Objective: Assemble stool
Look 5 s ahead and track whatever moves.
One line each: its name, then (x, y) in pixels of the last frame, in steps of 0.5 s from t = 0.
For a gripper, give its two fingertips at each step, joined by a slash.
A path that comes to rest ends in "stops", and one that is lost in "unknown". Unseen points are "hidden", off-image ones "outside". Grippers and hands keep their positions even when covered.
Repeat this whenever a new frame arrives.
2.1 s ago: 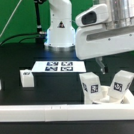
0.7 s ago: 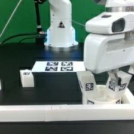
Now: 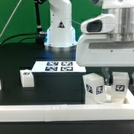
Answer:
white stool leg with tags: (95, 89) (95, 89) (93, 88) (92, 88) (93, 86) (91, 87) (90, 87) stops
white stool leg with tags: (120, 87) (118, 87) (115, 87) (114, 87) (116, 87) (114, 86) (113, 86) stops
gripper: (112, 83)/(127, 84) (111, 82)/(126, 84) (105, 80)/(113, 85) (106, 79)/(111, 84) (113, 78)/(110, 83) (114, 77)/(110, 83) (115, 64)/(124, 71) (107, 64)/(131, 68) (103, 67)/(131, 67) (109, 71)/(132, 67) (107, 72)/(124, 66)

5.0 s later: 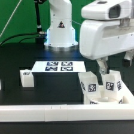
white stool leg with tags: (90, 87) (89, 86) (89, 86) (90, 86) (90, 86) (90, 86) (94, 80) (89, 84) (85, 86) stops
white stool leg with tags: (113, 86) (113, 85) (113, 85) (116, 86) (117, 87) (119, 88) (122, 89) (117, 88) (114, 87) stops
round white stool seat: (103, 99) (103, 99) (102, 99) (103, 99) (104, 99) (105, 99) (104, 97) (101, 98) (100, 99) stops
gripper: (107, 72)/(124, 66) (110, 82)/(125, 76) (112, 80)/(123, 78) (109, 80)/(124, 80) (110, 80)/(123, 83) (111, 80)/(122, 83) (121, 80)/(122, 84) (128, 81)/(126, 85) (128, 79)/(127, 87) (126, 67)/outside (117, 66)/outside

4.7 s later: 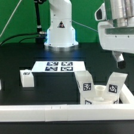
white stool leg with tags: (85, 86) (85, 86) (85, 86) (85, 86) (85, 86) (87, 85) (89, 83) (90, 81) (97, 80) (103, 79) (106, 79)
white stool leg with tags: (114, 88) (114, 88) (114, 88) (114, 88) (114, 88) (112, 88) (110, 90) (107, 92) (100, 90) (93, 89) (92, 87)
round white stool seat: (100, 99) (100, 99) (100, 99) (100, 99) (100, 99) (101, 99) (103, 99) (105, 99) stops
gripper: (123, 68)/outside (113, 68)/outside (110, 70)/outside (107, 72)/(123, 67) (106, 83)/(117, 76) (109, 84)/(118, 81) (108, 85)/(119, 83) (100, 86)/(115, 86) (96, 85)/(110, 87) (91, 82)/(98, 86) (91, 80)/(96, 86)

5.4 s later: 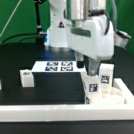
gripper: (81, 68)/(92, 74) (76, 66)/(87, 71) (61, 63)/(74, 67) (39, 63)/(61, 65) (21, 70)/(45, 70) (17, 76)/(40, 75) (19, 76)/(41, 72) (17, 75)/(39, 72) (16, 78)/(38, 77) (19, 77)/(39, 77) (23, 77)/(34, 77)

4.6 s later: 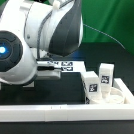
white stool leg with tags: (27, 78) (28, 78) (31, 62) (29, 64) (52, 57) (76, 50) (97, 46) (106, 49) (118, 60) (124, 71) (123, 78)
gripper: (19, 78)/(38, 77) (23, 77)/(34, 77) (26, 62)/(37, 62) (26, 60)/(38, 60) (35, 35)/(49, 36) (67, 32)/(82, 33) (86, 40)/(101, 40) (100, 43)/(114, 45) (116, 52)/(130, 53) (119, 63)/(132, 64) (117, 70)/(130, 71)

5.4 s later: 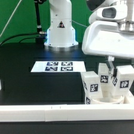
white stool leg with tags: (122, 83) (122, 85) (122, 86) stops
gripper: (116, 76)/(129, 77) (116, 78)/(129, 79) (111, 77)/(133, 79) (109, 77)/outside (118, 71)/outside (106, 62)/(132, 59) (108, 64)/outside (110, 70)/outside (123, 74)/outside (121, 78)/(125, 70) (131, 86)/(127, 78)

